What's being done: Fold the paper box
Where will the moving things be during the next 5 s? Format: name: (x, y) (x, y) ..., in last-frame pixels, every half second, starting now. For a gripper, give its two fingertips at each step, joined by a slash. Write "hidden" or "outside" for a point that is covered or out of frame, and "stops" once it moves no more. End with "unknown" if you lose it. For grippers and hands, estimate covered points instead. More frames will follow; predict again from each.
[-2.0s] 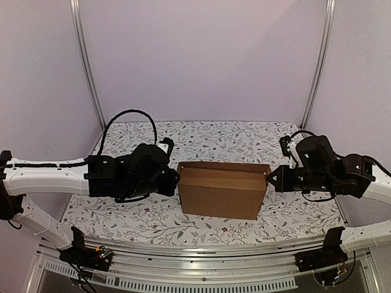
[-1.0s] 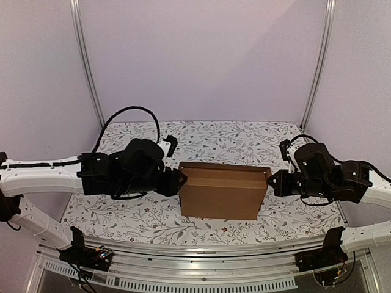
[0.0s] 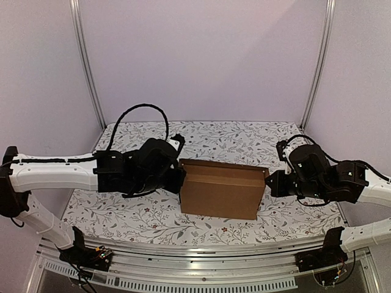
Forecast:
brown cardboard box: (223, 189) (223, 188) (226, 188) (229, 187) (233, 186) (233, 186) (232, 187) (231, 190) stops
robot's left gripper: (179, 172)/(185, 174) (181, 171)/(182, 171) (184, 170)/(184, 170) (186, 170)/(186, 170) (188, 171)/(188, 171) (188, 172)/(188, 172) (188, 172)/(188, 172) (191, 171)/(191, 171) stops
robot's right gripper: (265, 182)/(265, 182) (265, 183)/(265, 183) (268, 183)/(268, 183) (272, 175)/(272, 175) (279, 169)/(279, 169) (274, 167)/(274, 167) (274, 173)/(274, 173) (275, 185)/(275, 185) (269, 187)/(271, 188) (275, 173)/(284, 174) (273, 166)/(281, 165)

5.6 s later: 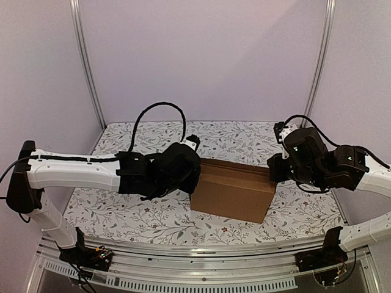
brown cardboard box: (232, 190) (234, 193) (235, 195) (236, 197) (236, 200) (236, 201) (239, 196) (243, 187) (245, 181) stops
robot's left gripper: (192, 171)/(192, 171) (192, 172)/(192, 172) (188, 170)/(196, 173) (177, 176)/(193, 183) (183, 183)/(200, 191) (184, 180)/(201, 188) (189, 181)/(205, 188) (192, 180)/(209, 187) (195, 183)/(210, 189) (195, 185)/(209, 191) (206, 205)/(208, 205)
robot's right gripper: (268, 162)/(268, 162) (264, 175)/(264, 175) (263, 166)/(263, 166) (245, 157)/(245, 157) (238, 169)/(238, 169) (238, 170)/(238, 170) (243, 147)/(243, 147) (243, 159)/(243, 159) (250, 163)/(250, 163) (271, 163)/(271, 163) (277, 155)/(277, 155)

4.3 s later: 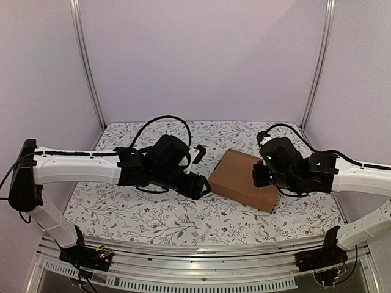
brown cardboard box: (246, 180) (246, 180) (246, 180) (236, 190) (211, 205) (211, 205) (215, 209) (212, 211) (208, 212) (202, 214) (201, 214)
robot's left gripper: (194, 182)/(210, 189) (202, 198)/(209, 200) (207, 205)/(207, 205) (190, 197)/(190, 197) (173, 177)/(173, 177) (200, 177)/(200, 177) (208, 199)/(208, 199) (207, 202)/(207, 202) (207, 202)/(207, 202) (196, 195)/(197, 195) (164, 221)/(164, 221)
robot's right gripper: (255, 167)/(256, 167) (282, 154)/(282, 154) (276, 160)/(276, 160) (261, 177)/(261, 177) (239, 190)/(239, 190) (257, 193)/(257, 193) (243, 204)/(243, 204) (234, 206)/(234, 206) (230, 209)/(230, 209) (239, 206)/(239, 206) (243, 226)/(243, 226)

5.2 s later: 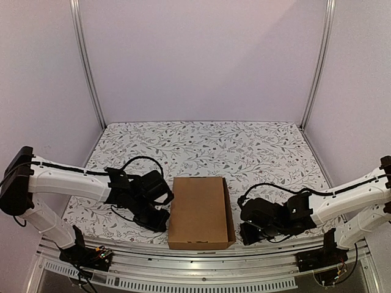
brown cardboard box: (200, 214) (200, 214) (197, 214) (199, 212) (202, 207) (202, 206) (202, 207) (200, 207) (198, 208) (198, 209) (199, 202)
robot's left gripper: (165, 231)/(165, 231) (167, 241)/(167, 241) (167, 242)/(167, 242) (168, 240)/(168, 240) (167, 218)/(168, 218) (165, 184)/(165, 184) (172, 172)/(172, 172) (181, 170)/(181, 170) (171, 171)/(171, 171) (165, 199)/(165, 199) (172, 208)/(172, 208)
robot's right gripper: (241, 234)/(241, 234) (232, 243)/(232, 243) (227, 242)/(227, 242) (229, 241)/(229, 241) (239, 220)/(239, 220) (243, 181)/(243, 181) (232, 174)/(232, 174) (222, 173)/(222, 173) (235, 181)/(235, 181) (239, 211)/(239, 211) (224, 211)/(224, 211)

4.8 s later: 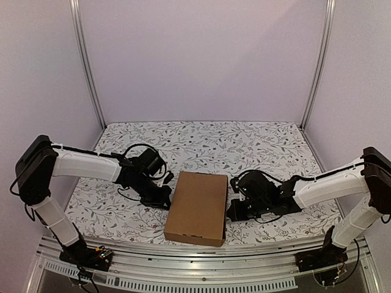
brown cardboard box: (198, 209) (202, 188) (202, 184) (202, 185) (203, 186) (204, 187) (201, 186) (202, 186) (204, 185) stops
robot's left gripper: (172, 208)/(172, 208) (178, 191)/(178, 191) (167, 190)/(167, 190) (165, 204)/(165, 204) (176, 200)/(176, 200) (173, 209)/(173, 209) (173, 210)/(173, 210) (174, 212)/(174, 212) (170, 195)/(174, 196) (147, 152)/(168, 159) (131, 140)/(154, 153)
robot's right gripper: (226, 215)/(226, 215) (226, 192)/(226, 192) (236, 196)/(236, 196) (238, 209)/(238, 209) (226, 208)/(226, 208) (235, 217)/(235, 217) (224, 215)/(224, 215) (225, 217)/(225, 217) (232, 200)/(239, 198) (242, 170)/(268, 164) (281, 148)/(308, 148)

